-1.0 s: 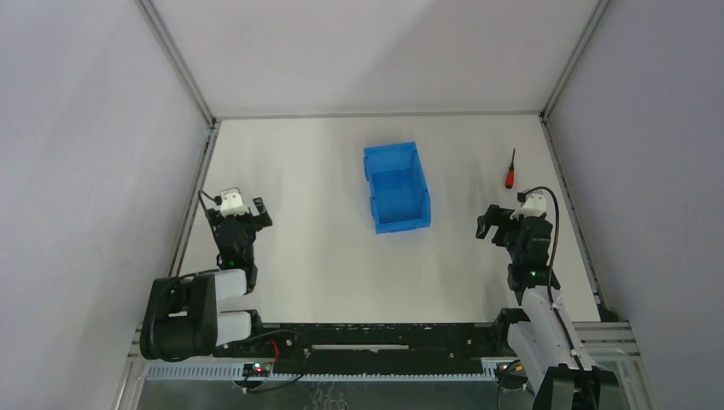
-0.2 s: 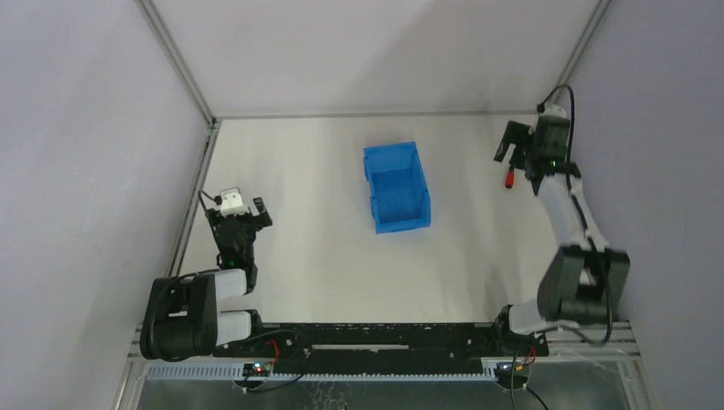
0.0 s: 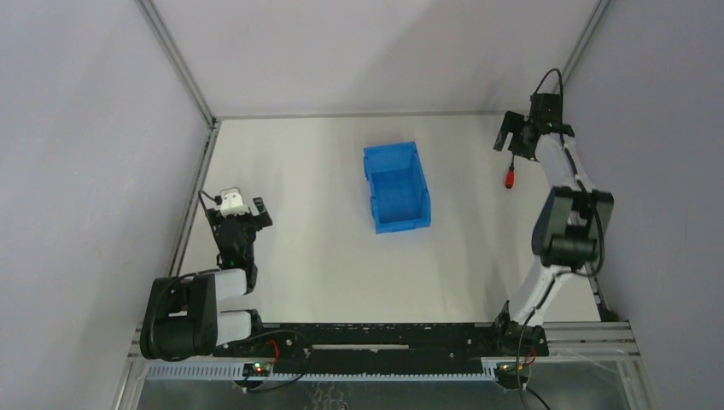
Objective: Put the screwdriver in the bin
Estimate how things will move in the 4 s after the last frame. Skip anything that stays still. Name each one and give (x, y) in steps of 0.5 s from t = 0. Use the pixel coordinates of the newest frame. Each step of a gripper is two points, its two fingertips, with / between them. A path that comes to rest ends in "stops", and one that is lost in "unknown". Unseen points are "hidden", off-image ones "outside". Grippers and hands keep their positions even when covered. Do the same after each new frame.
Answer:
red-handled screwdriver: (511, 171) (510, 171) (504, 165) (501, 145) (409, 163) (398, 193) (394, 199) stops
right gripper: (496, 148)/(511, 153) (492, 171)/(515, 177) (499, 173)/(508, 175) (496, 157)/(505, 159) (410, 175)/(418, 173) (396, 200)/(405, 198) (390, 191)/(404, 192) (428, 175)/(445, 175) (457, 173)/(474, 174)

